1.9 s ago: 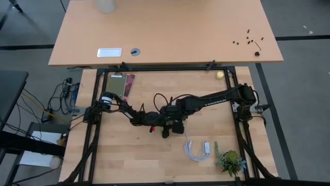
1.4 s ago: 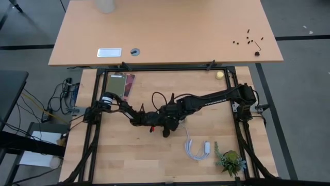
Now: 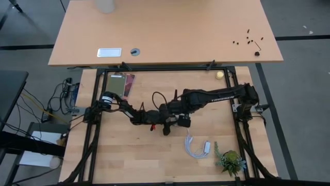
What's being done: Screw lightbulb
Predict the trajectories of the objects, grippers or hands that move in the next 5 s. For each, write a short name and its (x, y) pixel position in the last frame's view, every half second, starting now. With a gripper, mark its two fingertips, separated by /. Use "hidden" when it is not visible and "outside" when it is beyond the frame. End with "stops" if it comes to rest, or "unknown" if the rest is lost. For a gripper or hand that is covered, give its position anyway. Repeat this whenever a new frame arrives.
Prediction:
white light bulb: (178, 113) (179, 113) (179, 113) (179, 113) (179, 114) (179, 114) (179, 114) (179, 114) (179, 115) (180, 115) (180, 120)
robot's left gripper: (177, 116)/(178, 121) (177, 116)/(178, 121) (177, 116)/(178, 122) (177, 116)/(178, 122) (177, 116)/(178, 122) (176, 115)/(178, 120) (177, 117)/(178, 123) (178, 115)/(179, 123) (181, 115)/(182, 121) (181, 115)/(182, 121) (182, 122)/(181, 128)
robot's right gripper: (183, 116)/(185, 104) (183, 120)/(186, 109) (178, 122)/(181, 112) (176, 119)/(178, 109) (178, 124)/(180, 115) (183, 123)/(185, 114) (182, 121)/(184, 111) (184, 122)/(186, 113) (183, 123)/(184, 114) (184, 123)/(186, 113) (187, 123)/(185, 112)

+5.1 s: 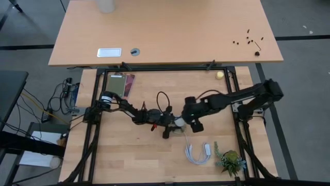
robot's left gripper: (182, 122)/(181, 128) (181, 124)/(180, 130) (181, 124)/(180, 130) (181, 122)/(180, 128) (181, 120)/(181, 126) (181, 118)/(181, 124) stops
robot's right gripper: (188, 124)/(185, 112) (185, 125)/(178, 115) (183, 127)/(174, 119) (181, 128)/(174, 120) (179, 128)/(175, 119) (177, 124)/(177, 115) (175, 121)/(180, 114) (175, 118)/(183, 114) (174, 120)/(182, 112) (174, 118)/(180, 107) (186, 118)/(180, 105)

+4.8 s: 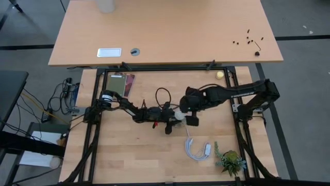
white coiled cable with switch: (197, 149) (197, 150) (197, 152) (197, 152) (197, 152) (195, 151) (190, 150) stops
robot's right gripper: (185, 117)/(186, 103) (187, 120)/(177, 111) (185, 126)/(173, 120) (182, 126)/(173, 122) (180, 125)/(175, 117) (176, 123)/(177, 114) (173, 119)/(179, 112) (173, 119)/(175, 107) (182, 121)/(185, 109) (178, 123)/(183, 113) (176, 119)/(180, 109)

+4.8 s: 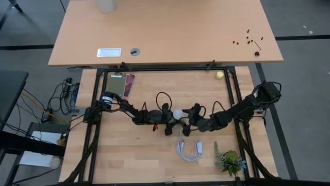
robot's right gripper: (176, 119)/(181, 110) (172, 119)/(177, 109) (172, 118)/(175, 111) (173, 118)/(176, 112) (172, 120)/(175, 113) (172, 120)/(175, 113) (172, 122)/(175, 112) (171, 119)/(174, 109) (170, 118)/(174, 109) (170, 118)/(173, 109) (170, 123)/(171, 114)

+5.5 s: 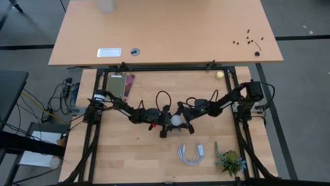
robot's right gripper: (173, 127)/(170, 118) (173, 124)/(171, 113) (173, 122)/(176, 111) (169, 120)/(177, 111) (171, 120)/(178, 114) (171, 122)/(175, 114) (174, 124)/(171, 115) (177, 123)/(170, 116) (171, 127)/(169, 114) (171, 121)/(177, 110) (169, 123)/(176, 115)

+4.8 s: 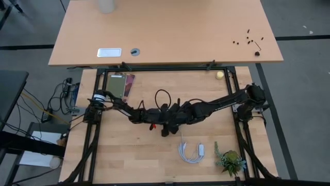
robot's right gripper: (170, 122)/(177, 113) (169, 122)/(175, 115) (172, 125)/(173, 116) (175, 123)/(169, 115) (175, 124)/(170, 113) (172, 125)/(175, 112) (170, 126)/(176, 114) (171, 124)/(174, 114) (175, 125)/(171, 115) (176, 124)/(171, 113) (178, 131)/(180, 118)

